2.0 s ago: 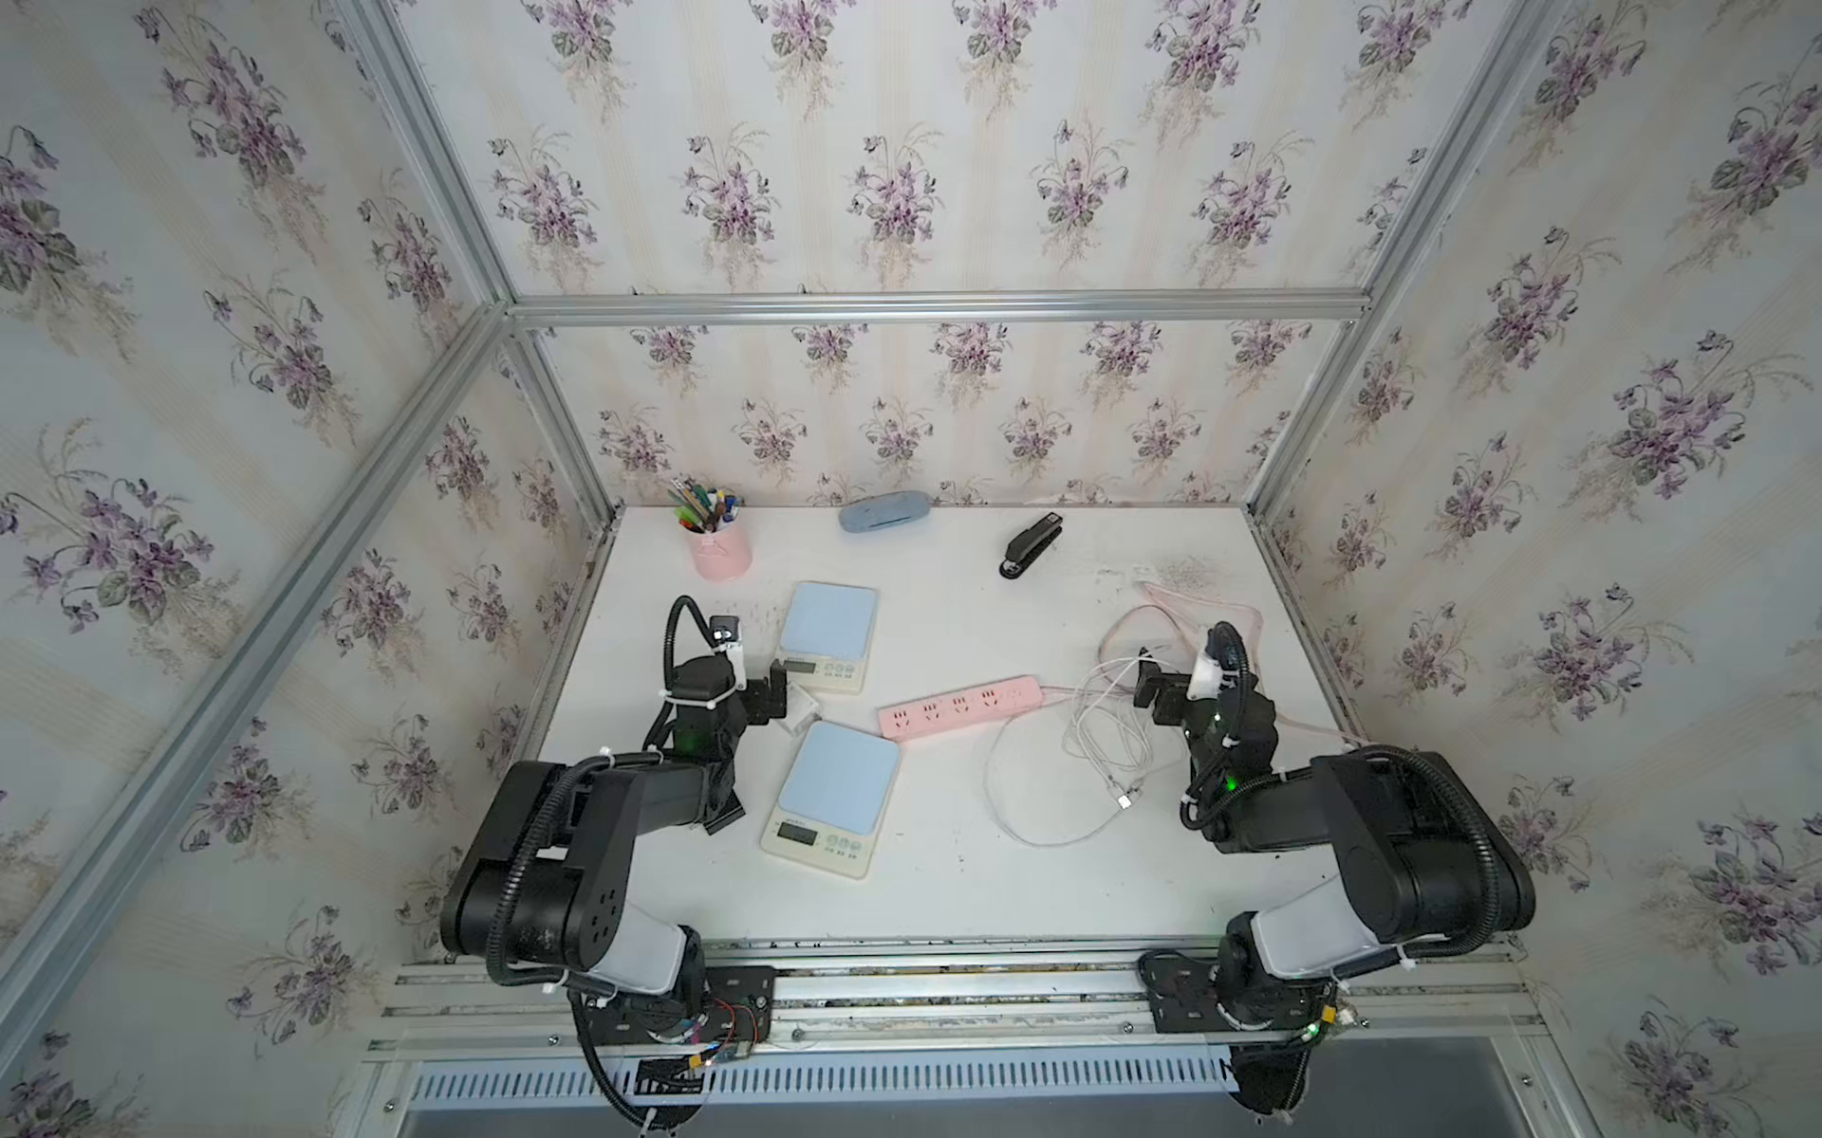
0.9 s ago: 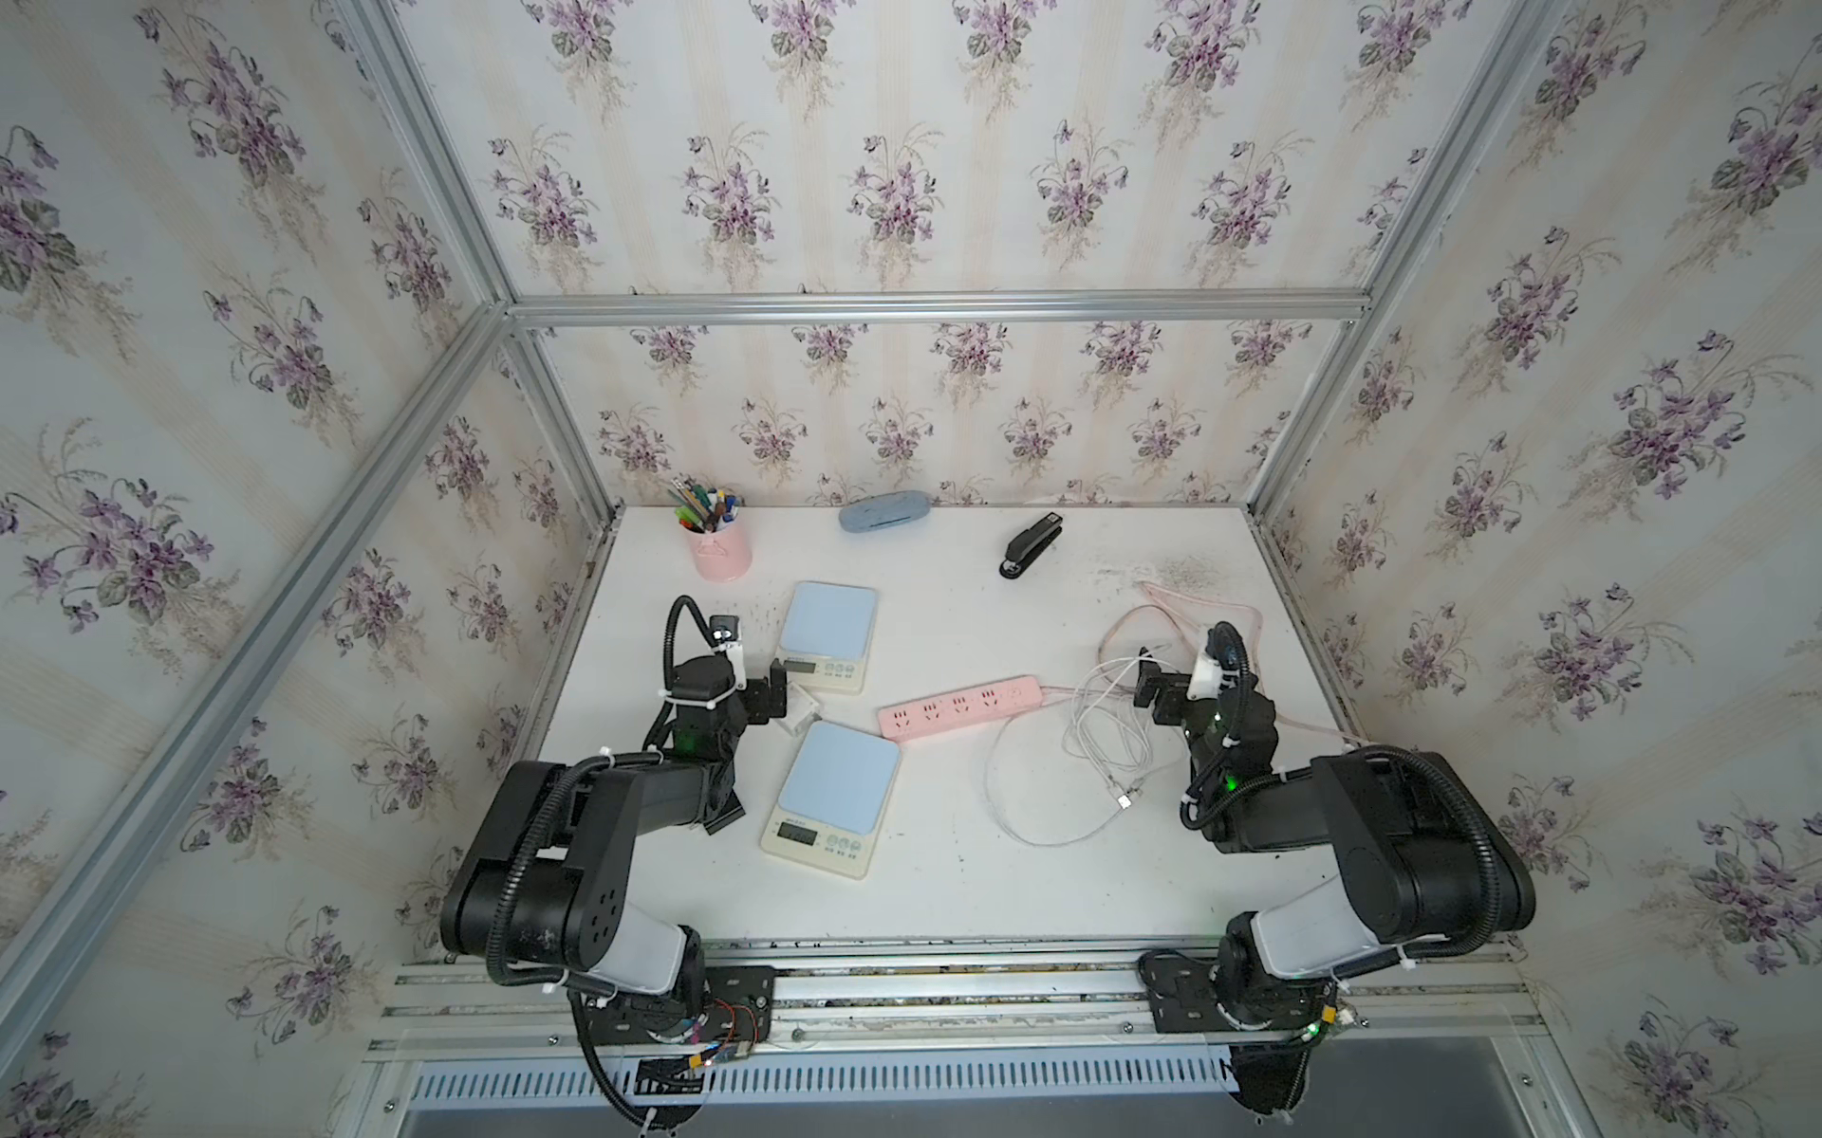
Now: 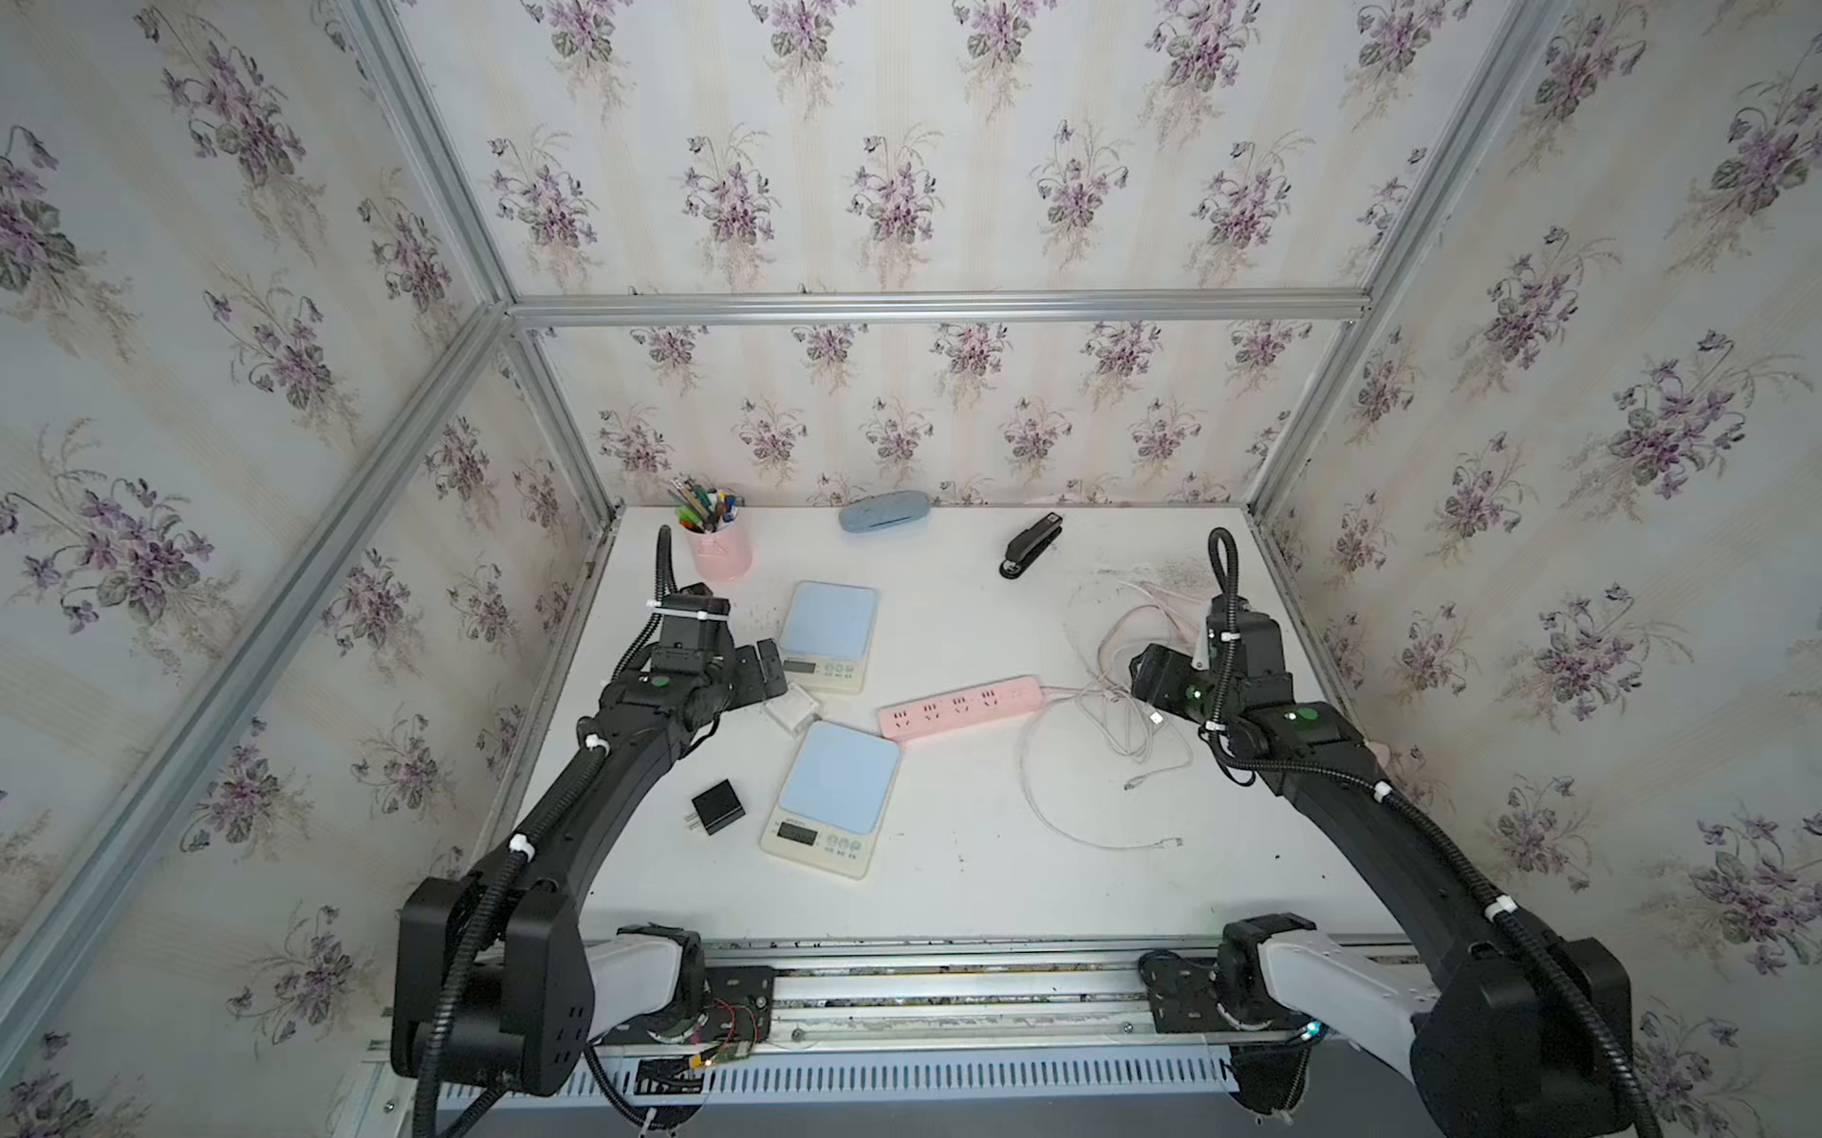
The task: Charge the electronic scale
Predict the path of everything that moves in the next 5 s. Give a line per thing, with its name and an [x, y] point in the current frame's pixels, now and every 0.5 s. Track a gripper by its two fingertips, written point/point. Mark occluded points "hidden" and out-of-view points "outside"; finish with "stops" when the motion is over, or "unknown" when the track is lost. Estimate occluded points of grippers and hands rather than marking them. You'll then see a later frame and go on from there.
white USB charger: [791, 706] [791, 706] [791, 706] [791, 706] hidden hidden [791, 682] [900, 621] [969, 674] [974, 686] [987, 667]
robot's left gripper: [705, 685]/[775, 665] [738, 701]/[781, 685] [755, 730]/[806, 702] [712, 721]/[771, 677] [637, 751]/[698, 700] [645, 751]/[706, 704] [649, 707]/[716, 671] [826, 603]/[879, 644] [950, 620]/[968, 699] [989, 652]/[990, 715] [982, 669]/[984, 696]
robot's right gripper: [1137, 664]/[1191, 685] [989, 672]/[1036, 665] [944, 689]/[990, 676] [837, 710]/[886, 666] [761, 721]/[806, 674] [780, 729]/[808, 704] [771, 703]/[794, 681] [915, 651]/[939, 634] [980, 690]/[1001, 677] stops

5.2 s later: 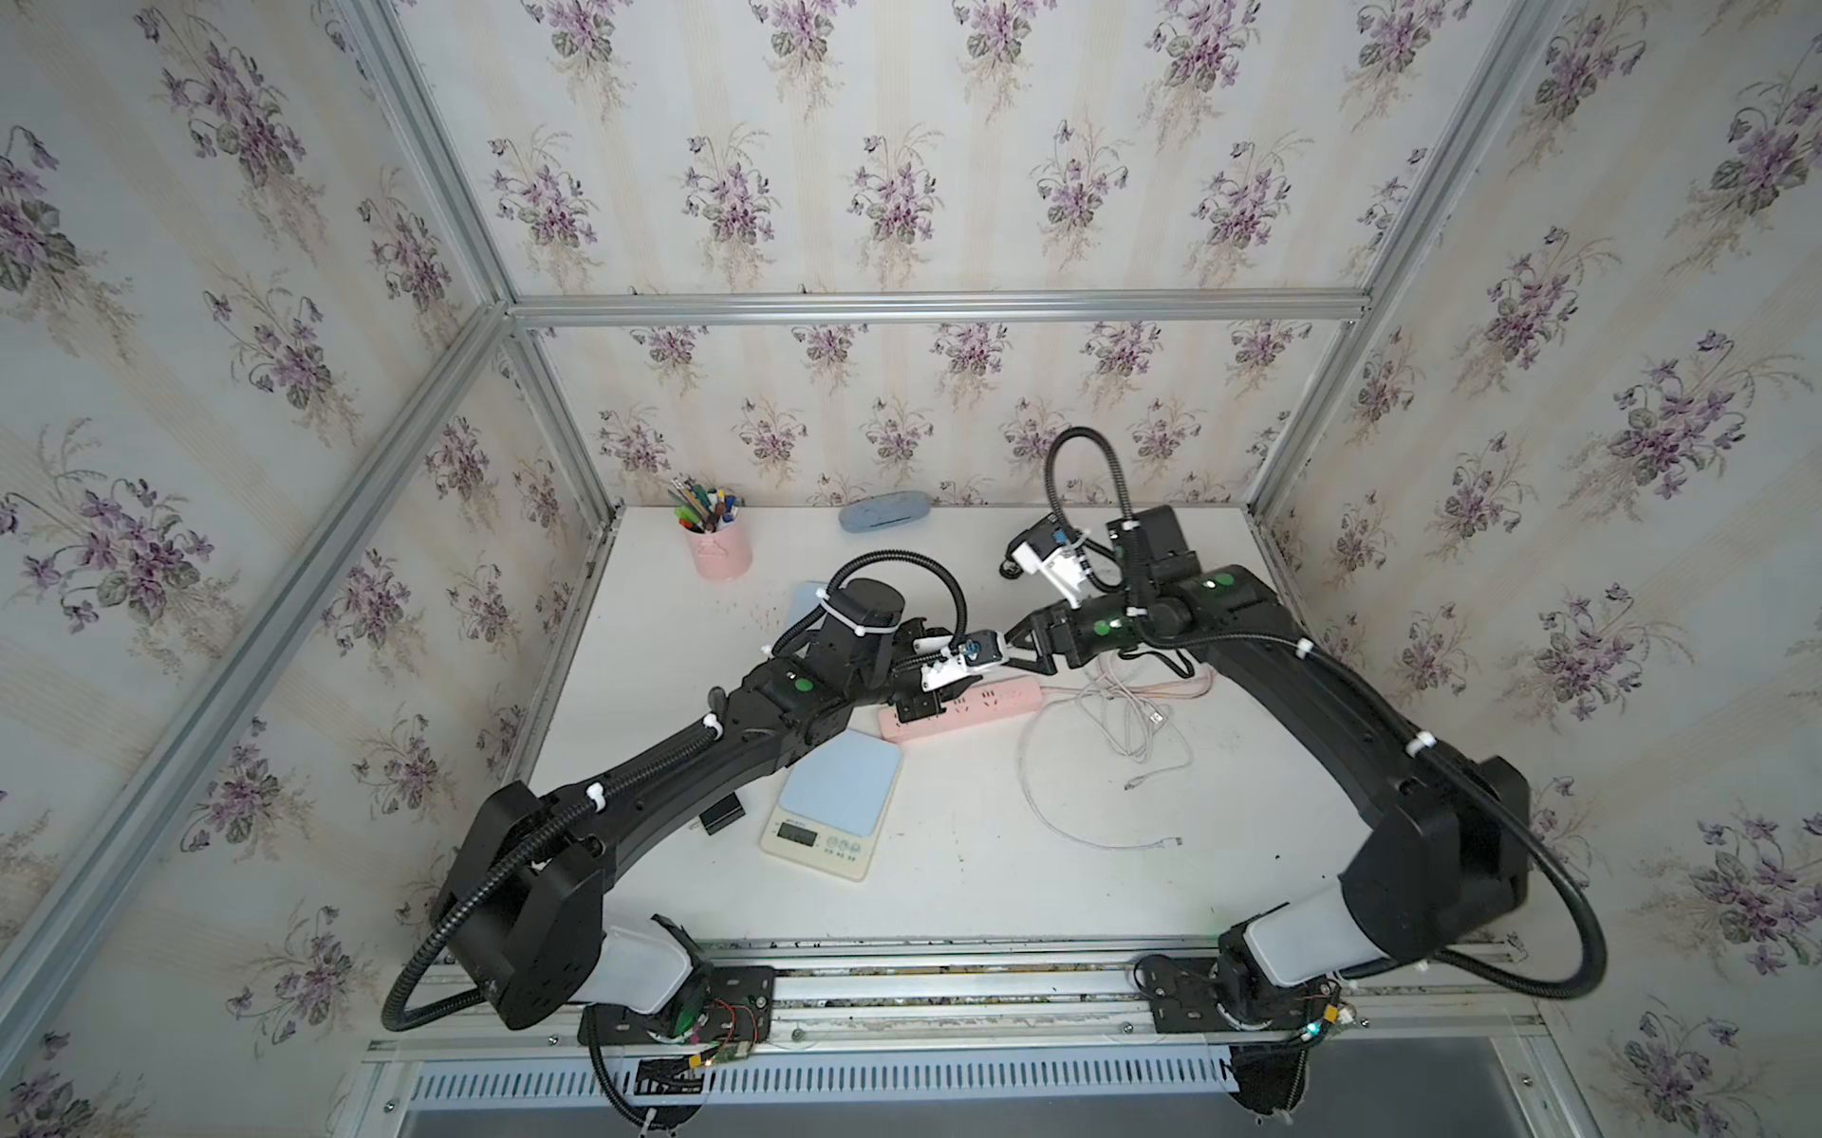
white USB charger: [994, 652] [962, 632] [945, 637] [954, 609] [956, 601] [953, 594] [946, 587] [939, 580] [904, 644] [895, 671] [893, 688]
robot's left gripper: [971, 649]/[977, 675] [958, 630]/[971, 653] [952, 634]/[967, 659] [918, 606]/[955, 645] [947, 600]/[959, 617] [954, 588]/[968, 607] [963, 590]/[972, 603] [925, 575]/[943, 585] [889, 635]/[912, 637] [902, 674]/[925, 673] [886, 688]/[908, 684]
robot's right gripper: [994, 652]/[1018, 640] [974, 623]/[998, 622] [951, 635]/[960, 636] [965, 600]/[968, 609] [969, 587]/[967, 601] [971, 592]/[967, 609] [970, 587]/[966, 608] [1023, 561]/[1048, 577] [1024, 669]/[1066, 676] [1015, 692]/[1057, 691] [1007, 700]/[1044, 696]

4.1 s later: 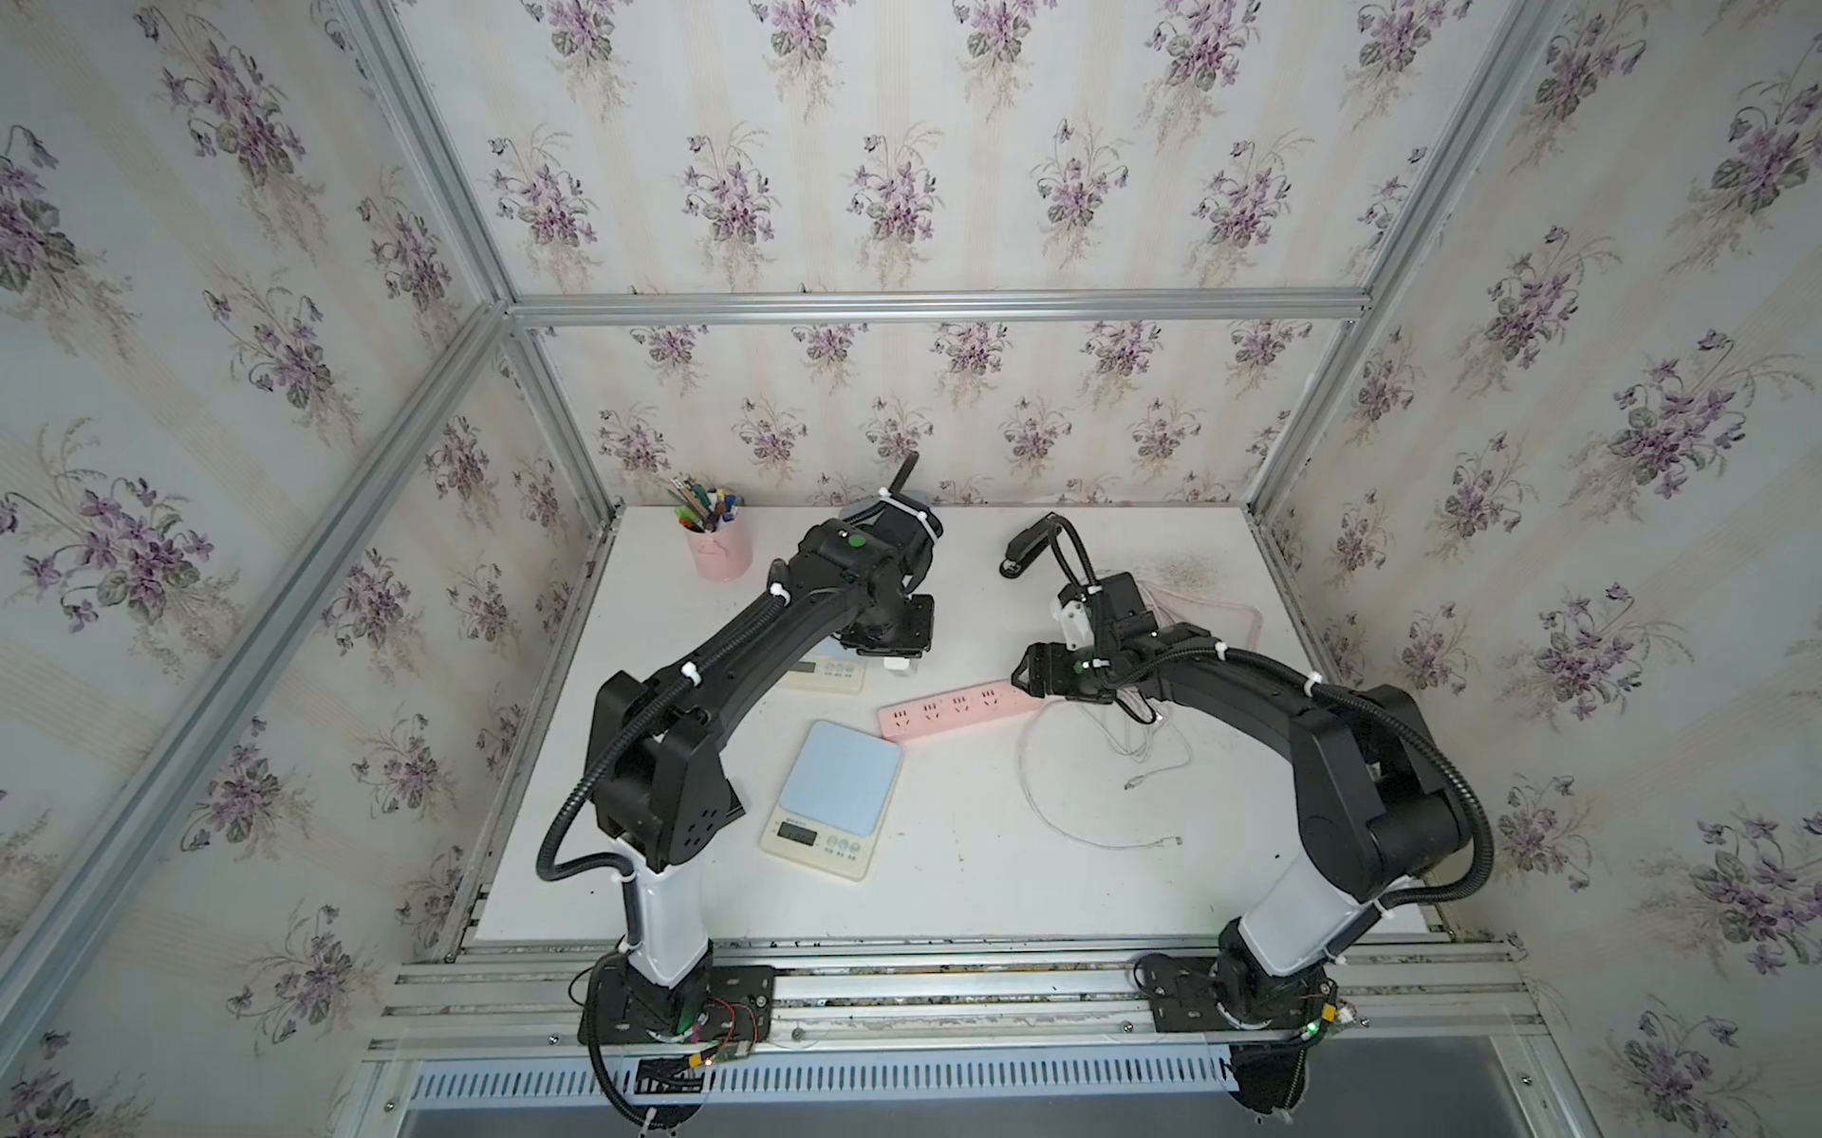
white USB charger: [897, 657] [895, 674] [893, 691] [891, 708] [891, 701] stops
robot's left gripper: [892, 648]/[915, 648] [902, 682]/[925, 680] [880, 691]/[903, 685] [876, 702]/[898, 695] [880, 694]/[901, 686] [878, 690]/[899, 683] [874, 695]/[895, 688] [881, 701]/[903, 695] [883, 691]/[904, 685] stops
robot's right gripper: [1017, 679]/[1060, 684] [1014, 695]/[1055, 694] [1006, 700]/[1042, 697] [1004, 709]/[1040, 705] stops

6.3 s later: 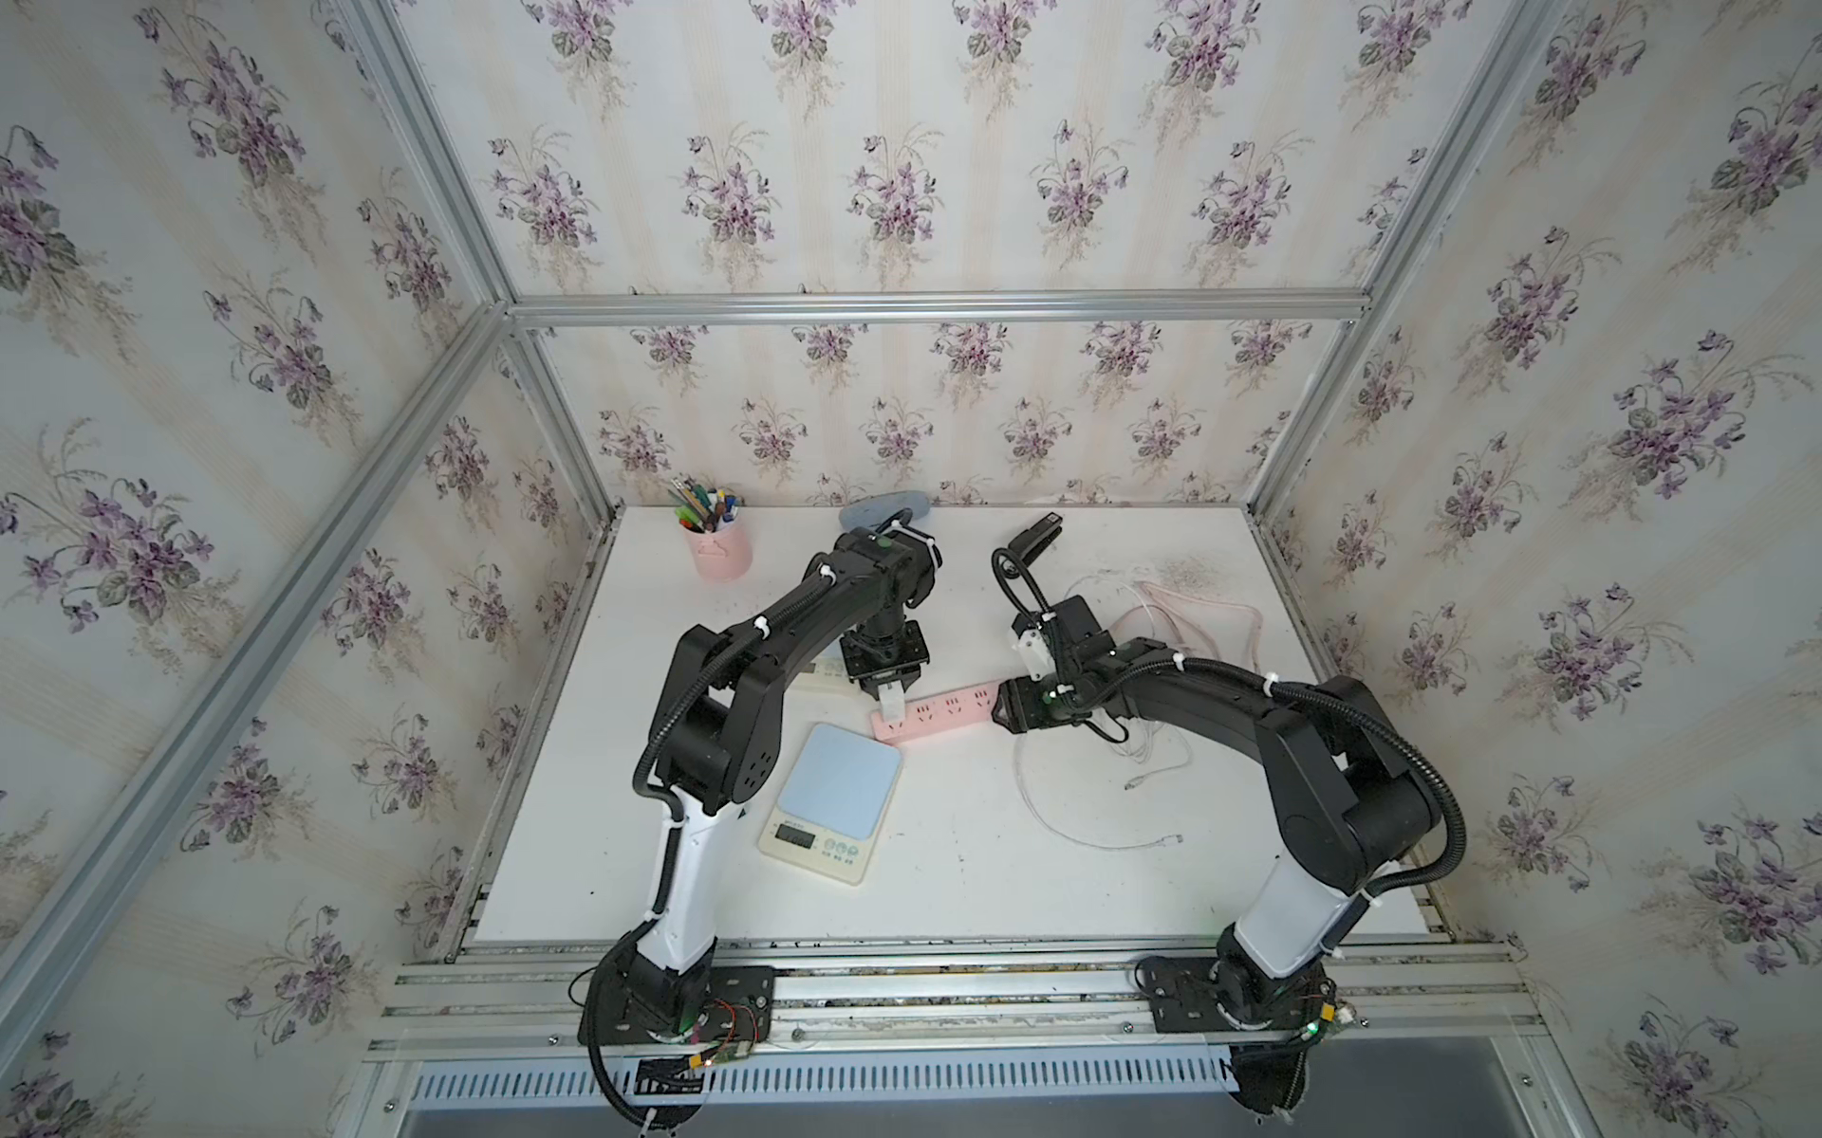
white USB charger: [891, 700] [897, 701] [902, 702] [915, 661] stops
pink power strip: [951, 708] [958, 712] [969, 716] [981, 673] [983, 671] [984, 676] stops
robot's left gripper: [881, 697]/[903, 691] [881, 704]/[902, 698] [883, 717]/[905, 711] [906, 652]/[927, 647] [903, 643]/[924, 642] [896, 640]/[944, 638] [881, 604]/[932, 597] [907, 642]/[952, 639] [911, 648]/[931, 648] [905, 655]/[940, 656] [898, 640]/[944, 644]
robot's right gripper: [995, 716]/[1031, 710] [994, 715]/[1029, 708] [1010, 675]/[1047, 668] [1037, 667]/[1077, 666] [966, 657]/[1000, 657] [967, 663]/[999, 659] [978, 672]/[1009, 667] [972, 681]/[1003, 674] [971, 681]/[1008, 672] [1054, 658]/[1102, 657] [1159, 667]/[1195, 681]

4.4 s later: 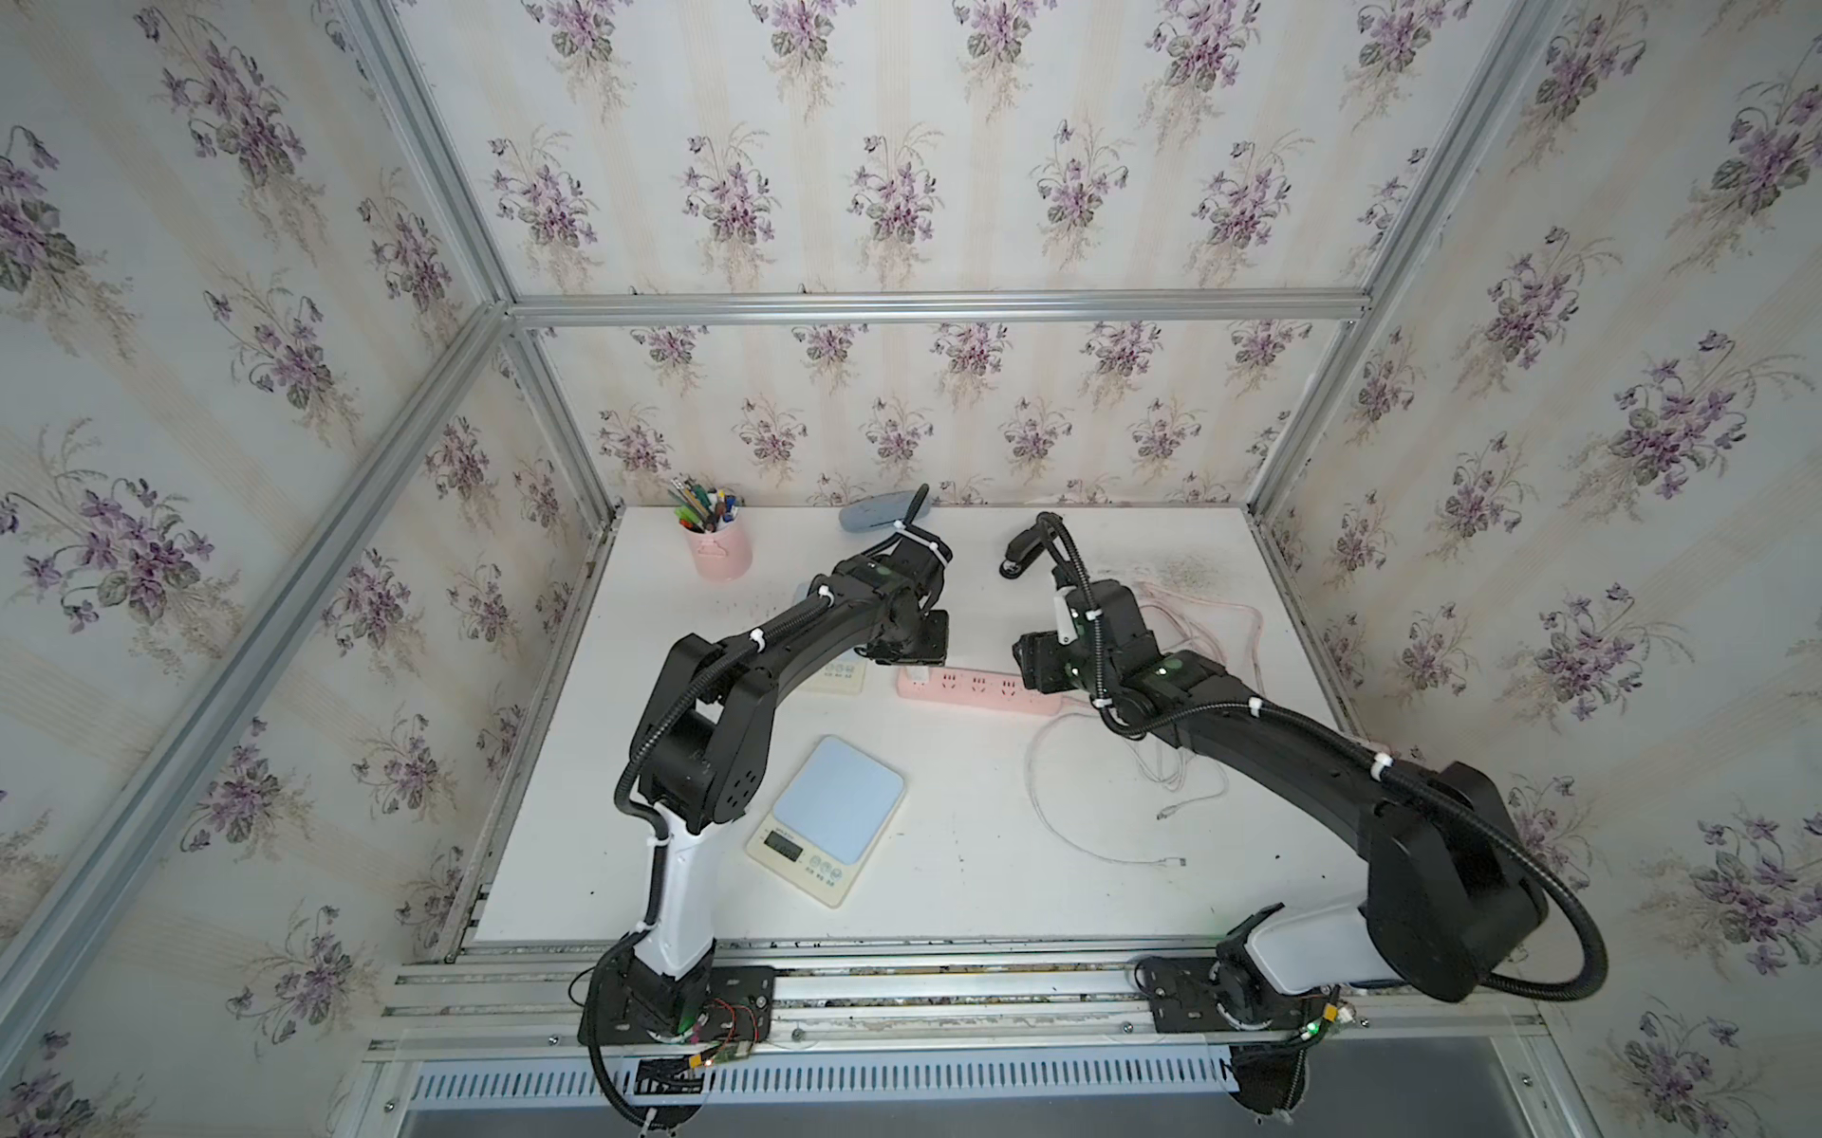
white charging cable: [1116, 780] [1116, 780] [1116, 780] [1116, 780] [1114, 777] [1101, 760] [1066, 736] [1036, 734] stops
robot's left gripper: [908, 654]/[940, 655] [901, 643]/[947, 645] [891, 635]/[937, 640] [891, 647]/[937, 652] [890, 648]/[935, 652] [889, 647]/[935, 650] [1000, 664]/[1021, 668] [1107, 697]/[1119, 697] [1098, 685]/[1113, 684] [1027, 606]/[1031, 606] [997, 592]/[1000, 595]
robot's right gripper: [1016, 650]/[1062, 643] [1158, 668]/[1201, 683] [1156, 699]/[1184, 709] [1154, 723]/[1189, 732] [1157, 727]/[1169, 728] [1153, 707]/[1153, 708] [1138, 666]/[1138, 666] [1118, 657]/[1118, 657] [1111, 660]/[1111, 660] [1104, 600]/[1126, 630] [1003, 603]/[1016, 610]

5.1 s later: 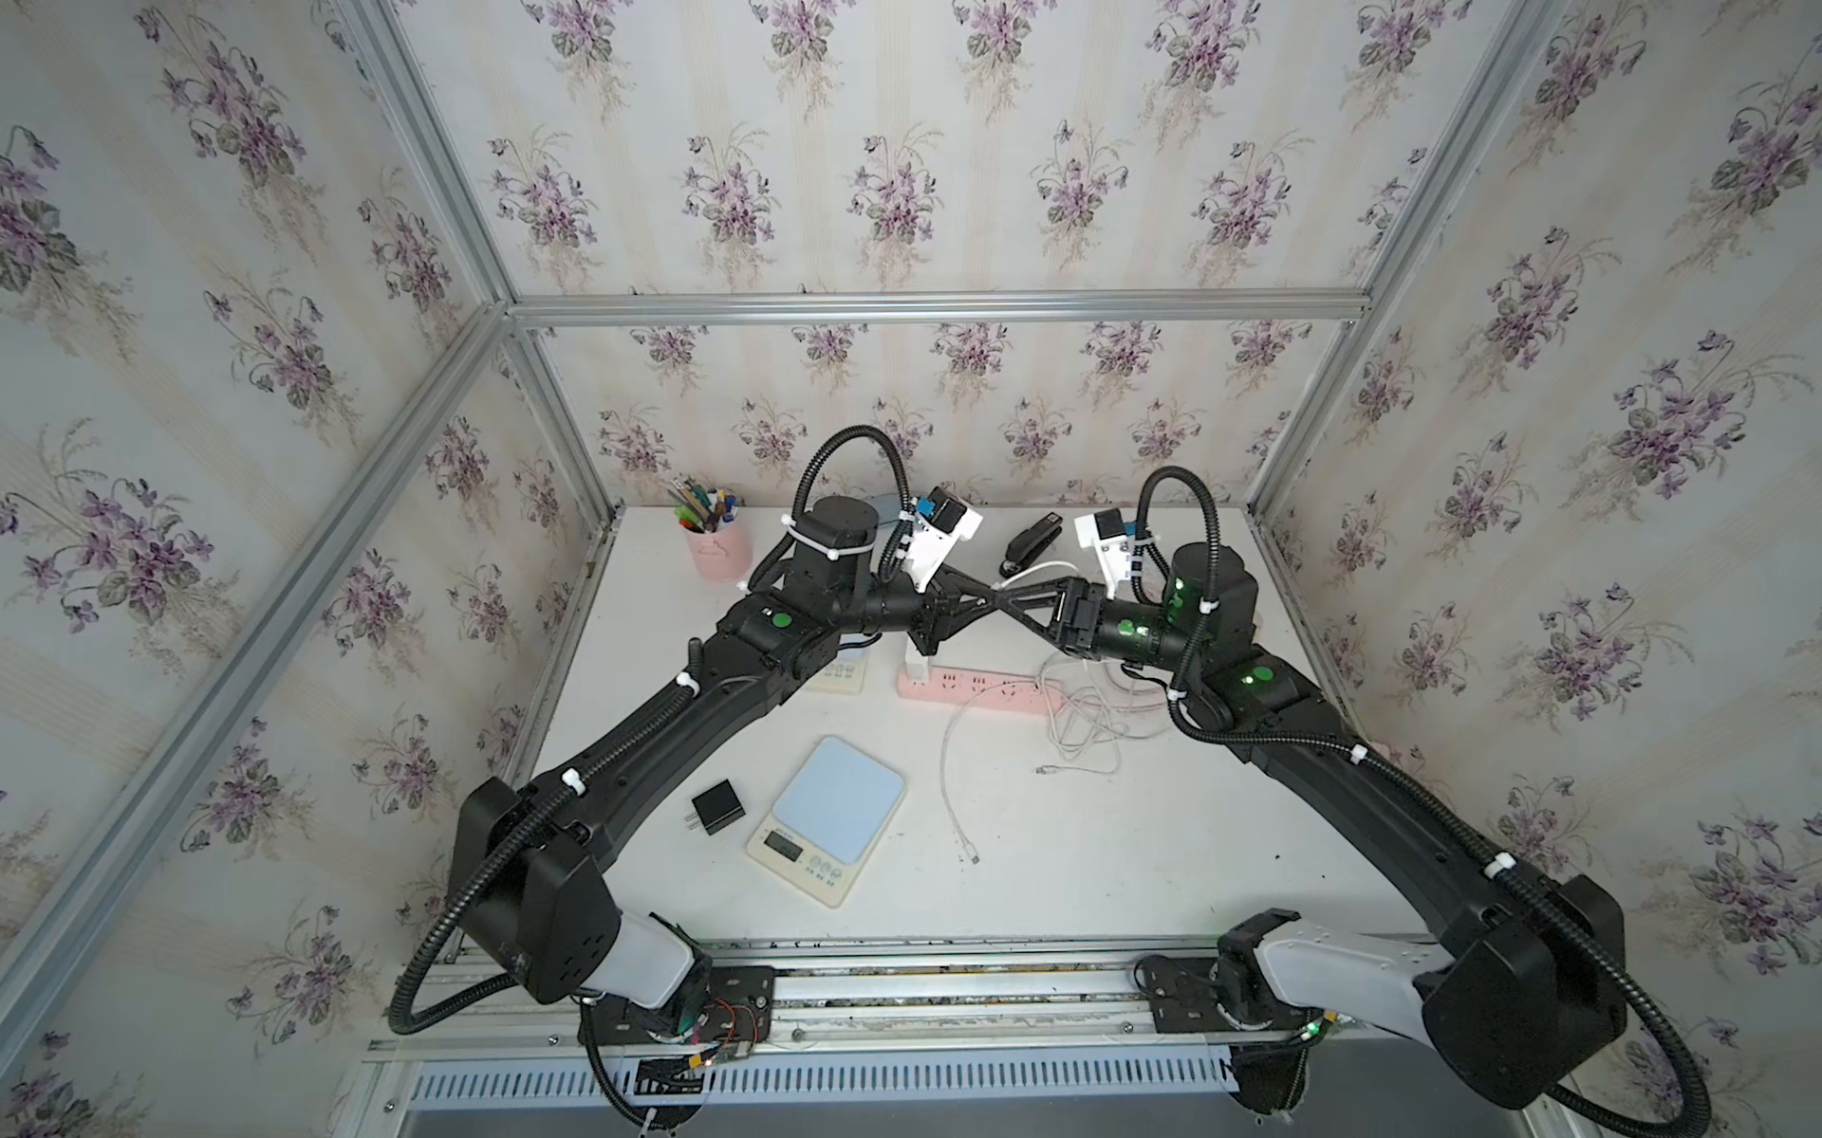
robot's left gripper: [998, 595]/[1001, 598] [995, 605]/[998, 608] [960, 596]/[982, 624] [985, 614]/[989, 618] [979, 615]/[982, 617] [974, 613]/[976, 616] [949, 604]/[972, 636] [854, 578]/[898, 593] [860, 627]/[886, 617] [882, 658]/[902, 647] [892, 681]/[910, 670]
robot's right gripper: [998, 599]/[1010, 608] [994, 587]/[997, 590] [996, 581]/[996, 581] [993, 582]/[993, 582] [993, 585]/[1004, 598] [976, 605]/[983, 614] [972, 603]/[973, 605] [956, 617]/[958, 617] [935, 623]/[936, 624] [924, 630]/[926, 630] [927, 639]/[929, 639]

